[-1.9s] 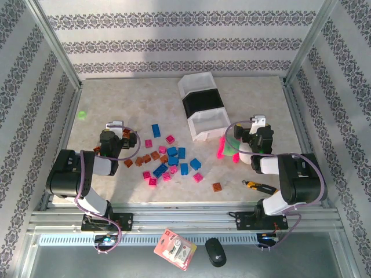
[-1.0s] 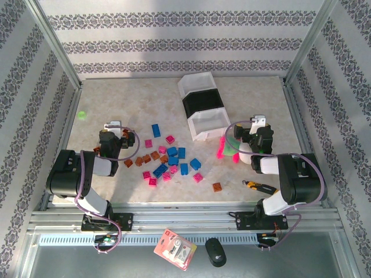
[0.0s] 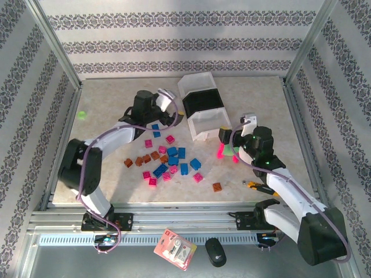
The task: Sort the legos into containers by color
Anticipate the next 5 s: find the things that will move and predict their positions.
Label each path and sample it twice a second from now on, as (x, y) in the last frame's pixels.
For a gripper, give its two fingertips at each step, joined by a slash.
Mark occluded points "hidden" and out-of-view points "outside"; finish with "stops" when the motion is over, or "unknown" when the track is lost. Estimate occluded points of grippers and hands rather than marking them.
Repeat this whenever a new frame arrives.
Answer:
white and black three-compartment bin: (204, 107) (205, 107) (191, 103) (177, 100) (168, 99) (165, 100) stops
robot's left gripper: (168, 100)/(182, 113) (192, 109)/(199, 119) (197, 112)/(199, 115) (186, 108)/(189, 109) (173, 106)/(177, 106) (172, 108)/(176, 107) (166, 108)/(185, 106) (149, 115)/(171, 116) (145, 123)/(166, 125) (139, 127)/(161, 130) (131, 138)/(152, 139)
robot's right gripper: (222, 127)/(241, 124) (220, 131)/(239, 127) (220, 133)/(238, 130) (216, 136)/(234, 132) (216, 136)/(234, 132) (217, 135)/(235, 131) (214, 137)/(233, 135) (204, 175)/(223, 172) (211, 185)/(224, 184) (214, 180)/(221, 180) (201, 135)/(207, 136)

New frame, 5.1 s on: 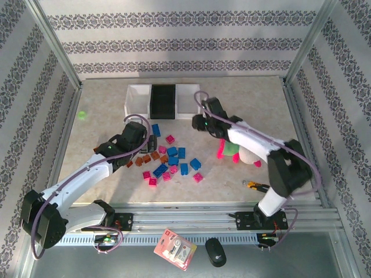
blue lego brick: (195, 164) (195, 164) (195, 164) (195, 164) hidden hidden hidden hidden hidden (160, 103) (160, 103)
pink lego brick: hidden hidden (148, 143) (148, 143) (148, 143) hidden hidden (149, 143) (149, 143) (149, 144) (147, 131)
robot's left gripper: (130, 139)/(152, 140) (128, 143)/(150, 142) (133, 145)/(154, 147) (136, 144)/(156, 146) (134, 143)/(155, 145) (132, 143)/(153, 145) (128, 146)/(150, 147) (127, 149)/(148, 149) (130, 146)/(150, 145) (143, 142)/(154, 141) (148, 138)/(153, 137)
robot's right gripper: (196, 122)/(202, 122) (181, 98)/(189, 99) (186, 112)/(201, 110) (192, 161)/(205, 152) (194, 165)/(200, 161) (181, 130)/(185, 128) (166, 108)/(171, 106) (160, 99)/(169, 96) (169, 100)/(182, 96) (180, 123)/(194, 117) (179, 130)/(193, 122)

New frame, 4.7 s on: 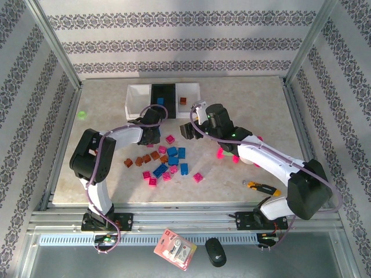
pink lego brick: (150, 144) (145, 122) (142, 105) stops
robot's left gripper: (147, 139)/(153, 139) (148, 129)/(152, 128) (136, 98)/(140, 97) (135, 91)/(148, 90) (128, 90)/(148, 88) (137, 120)/(158, 121) (137, 142)/(157, 146) (135, 146)/(155, 151) (136, 147)/(156, 153) (136, 150)/(155, 157) (131, 149)/(151, 152)
robot's right gripper: (182, 126)/(196, 119) (175, 132)/(189, 124) (170, 131)/(184, 124) (171, 133)/(185, 125) (173, 134)/(187, 126) (184, 140)/(199, 134) (178, 150)/(194, 148) (178, 153)/(191, 152) (187, 150)/(194, 150) (182, 136)/(187, 136) (162, 104)/(166, 103)

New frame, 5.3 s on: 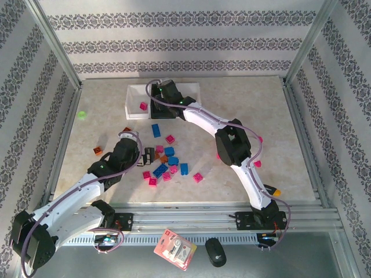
brown lego brick: hidden (128, 163) (128, 163) hidden hidden hidden hidden hidden (192, 101) stops
robot's left gripper: (129, 149)/(150, 150) (120, 149)/(140, 144) (119, 159)/(134, 150) (121, 168)/(131, 159) (123, 166)/(129, 161) (134, 139)/(139, 135) (165, 112)/(170, 109) (181, 97)/(186, 95) (179, 95)/(197, 91) (161, 104)/(181, 103) (143, 129)/(163, 127)
robot's right gripper: (158, 100)/(167, 97) (162, 103)/(177, 97) (163, 126)/(178, 116) (165, 130)/(180, 119) (165, 127)/(180, 116) (174, 123)/(190, 113) (188, 126)/(205, 118) (192, 127)/(210, 120) (195, 131)/(214, 124) (192, 162)/(210, 154) (193, 180)/(205, 173)

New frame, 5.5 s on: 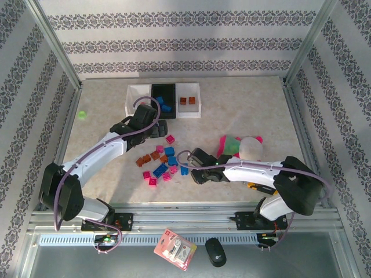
brown lego brick: hidden hidden hidden hidden hidden hidden hidden hidden (128, 138) hidden (190, 106)
robot's left gripper: (141, 129)/(162, 127) (136, 133)/(157, 136) (127, 142)/(149, 147) (125, 143)/(146, 147) (121, 145)/(143, 145) (115, 152)/(136, 147) (119, 141)/(134, 139) (122, 137)/(132, 138) (126, 134)/(131, 134) (163, 107)/(168, 108) (186, 97)/(193, 99)
robot's right gripper: (196, 175)/(201, 173) (187, 142)/(192, 140) (153, 104)/(157, 103) (140, 103)/(145, 101) (138, 102)/(150, 97) (160, 115)/(174, 108) (165, 127)/(178, 120) (164, 127)/(178, 121) (165, 127)/(178, 121) (181, 126)/(196, 120) (193, 128)/(208, 123)

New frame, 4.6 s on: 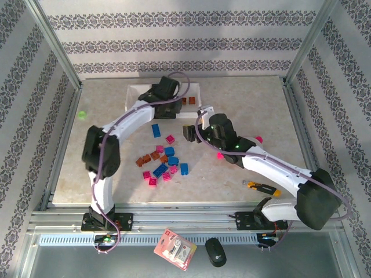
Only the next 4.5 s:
robot's left gripper: (172, 103)/(177, 104) (185, 97)/(194, 100) (168, 99)/(187, 105) (147, 127)/(165, 138) (145, 143)/(160, 158) (147, 146)/(161, 162) (147, 150)/(161, 165) (145, 149)/(161, 161) (140, 147)/(158, 157) (132, 147)/(152, 148)
robot's right gripper: (185, 126)/(201, 121) (193, 129)/(209, 124) (188, 146)/(203, 140) (184, 168)/(199, 162) (178, 168)/(192, 163) (187, 167)/(194, 164) (186, 153)/(191, 152) (165, 109)/(170, 109) (157, 100)/(165, 99) (163, 101)/(177, 97)

